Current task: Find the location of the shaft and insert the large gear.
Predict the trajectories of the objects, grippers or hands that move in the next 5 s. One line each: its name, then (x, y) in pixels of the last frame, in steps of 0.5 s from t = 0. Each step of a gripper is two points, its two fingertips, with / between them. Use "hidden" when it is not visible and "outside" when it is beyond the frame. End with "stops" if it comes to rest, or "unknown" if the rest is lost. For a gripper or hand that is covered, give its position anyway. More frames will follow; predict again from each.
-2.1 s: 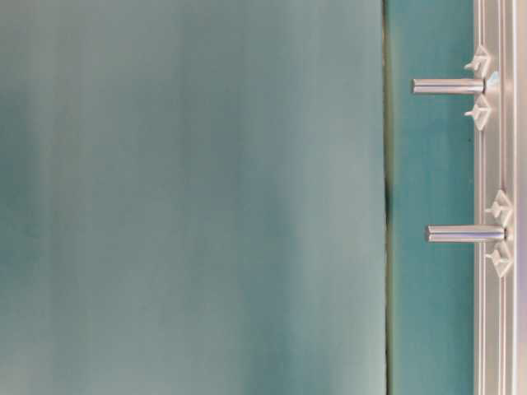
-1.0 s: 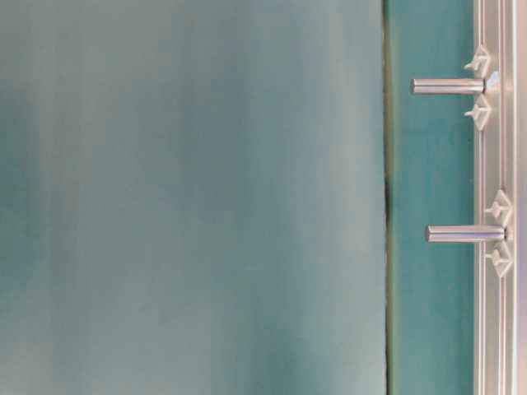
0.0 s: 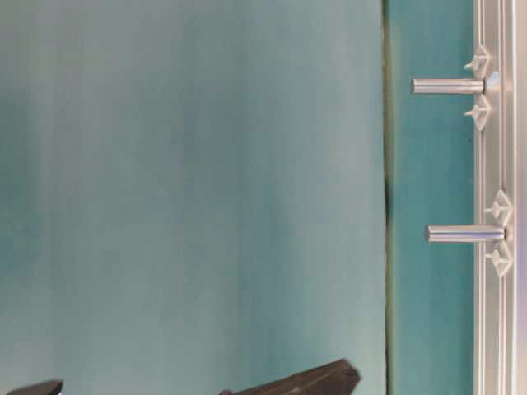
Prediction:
robot's left gripper: (324, 371)/(325, 373) (407, 341)/(409, 343) (474, 308)/(477, 310) outside outside outside outside outside outside outside outside

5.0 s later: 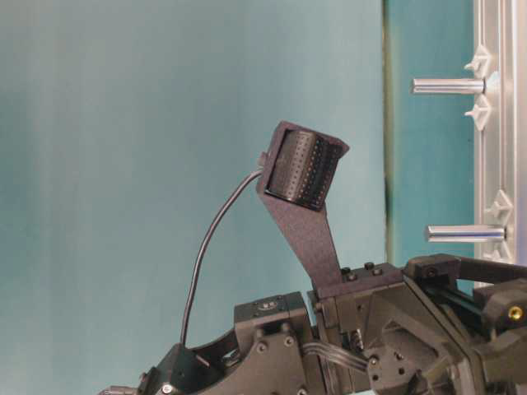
large blue gear: hidden hidden hidden (524, 242) (447, 189) (369, 149) (306, 113) (320, 101) (341, 86) (366, 78) (394, 79)
robot's left gripper: outside outside outside (481, 218)/outside (388, 173)/(425, 177) (310, 132)/(330, 127) (255, 109)/(264, 99) (270, 95)/(283, 83) (283, 73)/(298, 59) (333, 70)/(356, 56) (360, 77)/(387, 64)

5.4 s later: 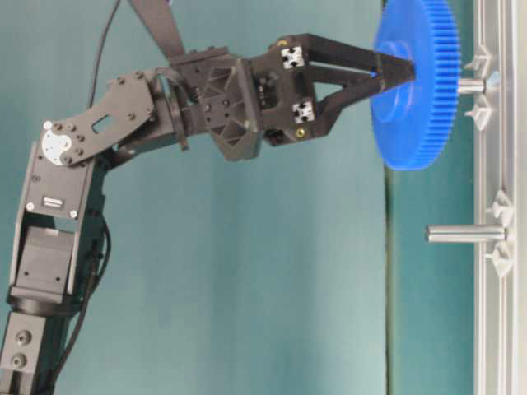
large blue gear: (416, 81) (414, 82) (412, 84) (413, 85) (416, 84) (436, 84) (456, 83) (468, 83) stops
robot's left gripper: (371, 73)/(400, 59) (377, 84)/(406, 71) (375, 96)/(403, 84) (374, 96)/(403, 84) (372, 90)/(400, 78) (371, 87)/(399, 74) (367, 82)/(404, 68) (363, 72)/(398, 61) (362, 73)/(396, 59) (296, 68)/(319, 51) (248, 88)/(261, 69)

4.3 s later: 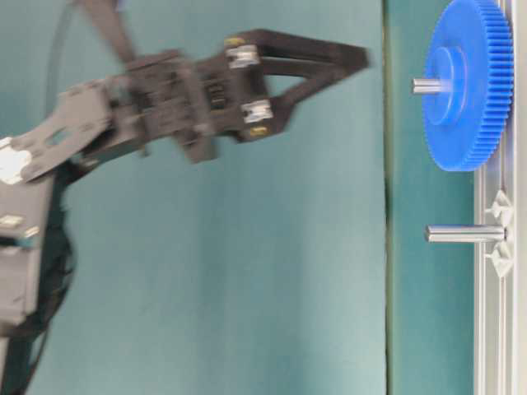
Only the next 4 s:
robot's left gripper: (328, 63)/(357, 46) (272, 79)/(289, 60) (241, 115)/(250, 97) (230, 145)/(234, 129) (223, 156)/(225, 141) (235, 118)/(240, 95) (236, 113)/(241, 88) (242, 112)/(249, 88) (248, 112)/(256, 88)

